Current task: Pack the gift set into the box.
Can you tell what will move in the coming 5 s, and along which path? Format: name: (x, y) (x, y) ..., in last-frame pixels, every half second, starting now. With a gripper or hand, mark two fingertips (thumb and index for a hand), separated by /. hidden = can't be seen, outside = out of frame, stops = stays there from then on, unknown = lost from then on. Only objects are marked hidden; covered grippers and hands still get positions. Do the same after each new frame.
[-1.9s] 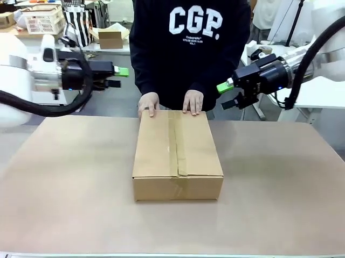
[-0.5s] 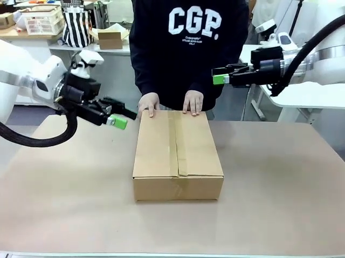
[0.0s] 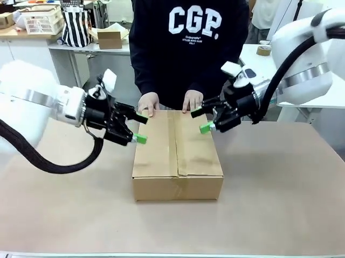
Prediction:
brown tape roll: (264, 51) (264, 51) (264, 51) (264, 51) (264, 51) (264, 51) (264, 51) (264, 51) (263, 51) (255, 50) (230, 47)
hand on the left: (158, 110)/(150, 116) (158, 110)/(150, 117) (158, 110)/(150, 117) (158, 110)/(150, 117) (158, 110)/(150, 117) (164, 107)/(157, 114) (195, 90)/(191, 96) (214, 89)/(211, 94) (211, 102)/(206, 107) (209, 98)/(205, 104) (214, 68)/(213, 76)
hand on the right: (188, 109)/(184, 112) (188, 110)/(184, 113) (188, 110)/(184, 113) (188, 110)/(184, 113) (188, 110)/(184, 113) (188, 110)/(184, 113) outside outside (251, 48)/(253, 51) (253, 45)/(255, 50) (234, 35)/(228, 47)
robot's left gripper: (146, 139)/(148, 120) (154, 157)/(157, 138) (157, 156)/(159, 139) stops
robot's right gripper: (192, 116)/(200, 128) (193, 131)/(198, 145) (193, 134)/(196, 149) stops

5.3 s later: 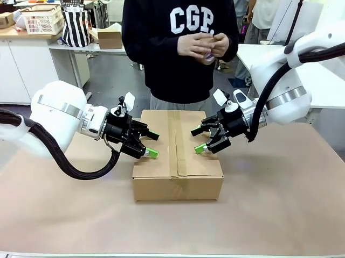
brown tape roll: (205, 49) (199, 58) (201, 70) (189, 70) (184, 72) (183, 74) (180, 76) (178, 81) (176, 86) (175, 87) (176, 98)
hand on the left: (212, 36)/(214, 46) (189, 45)/(192, 53) (189, 52)/(191, 58) (191, 51)/(190, 59) (185, 51)/(185, 55) (185, 57)/(186, 62) (182, 60)/(183, 65) (180, 71)/(181, 78) (179, 97)/(186, 106) (179, 147)/(189, 153) (180, 184)/(188, 190)
hand on the right: (215, 37)/(211, 45) (208, 47)/(207, 54) (195, 54)/(193, 60) (189, 52)/(183, 61) (183, 53)/(176, 63) (181, 55)/(177, 67) (179, 58)/(178, 69) (176, 65)/(180, 75) (172, 75)/(179, 81) (172, 78)/(182, 85) (175, 93)/(182, 100)

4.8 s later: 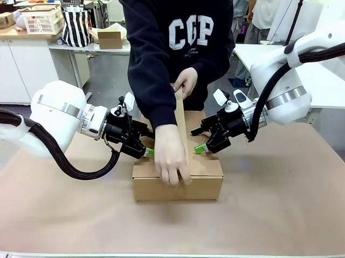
brown tape roll: (175, 96) (177, 101) (176, 102) (176, 101) (178, 99) (178, 96) (174, 96) (173, 102) (174, 109) (180, 102) (184, 99)
hand on the left: (180, 177)/(189, 184) (180, 193)/(185, 200) (177, 196)/(182, 203) (185, 167)/(184, 175) (189, 107)/(193, 121) (177, 90)/(181, 108) (175, 91)/(178, 107) (174, 97)/(178, 112) (172, 104)/(178, 115) stops
hand on the right: (174, 90)/(182, 97) (175, 97)/(183, 103) (175, 98)/(183, 105) (176, 96)/(182, 103) (177, 90)/(183, 99) (175, 88)/(183, 96) (173, 86)/(181, 94) (172, 94)/(180, 101) (171, 105)/(180, 109) (176, 96)/(185, 102) (178, 91)/(189, 98)

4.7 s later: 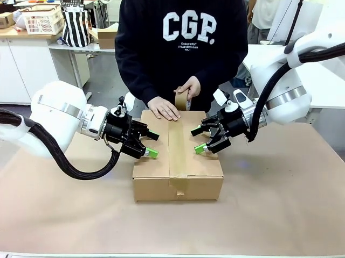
brown tape roll: (183, 99) (184, 99) (186, 98) (208, 112) (208, 117) (211, 122) hidden hidden hidden hidden hidden
hand on the left: (172, 106)/(180, 117) (174, 103)/(181, 113) (176, 101)/(181, 109) outside outside outside outside outside outside (134, 118)/(129, 122) (134, 118)/(129, 122)
hand on the right: (177, 92)/(188, 99) (179, 90)/(190, 97) (181, 88)/(192, 96) (202, 108)/(209, 109) (205, 111)/(209, 114) (208, 117)/(213, 118) (209, 117)/(214, 119) (209, 118)/(215, 121) stops
robot's left gripper: (158, 155)/(159, 138) (157, 155)/(159, 138) (157, 155)/(159, 138) (158, 155)/(159, 138) (158, 155)/(159, 138) (158, 155)/(159, 138) (158, 155)/(159, 138) (159, 149)/(161, 132) (130, 102)/(136, 95) (67, 107)/(72, 105) (78, 104)/(84, 100)
robot's right gripper: (192, 135)/(195, 150) (192, 135)/(195, 150) (192, 135)/(195, 150) (192, 135)/(195, 150) (192, 135)/(195, 150) (192, 135)/(195, 150) (192, 135)/(195, 150) (192, 121)/(196, 132) (237, 89)/(242, 83) (277, 115)/(282, 107) (268, 111)/(272, 106)

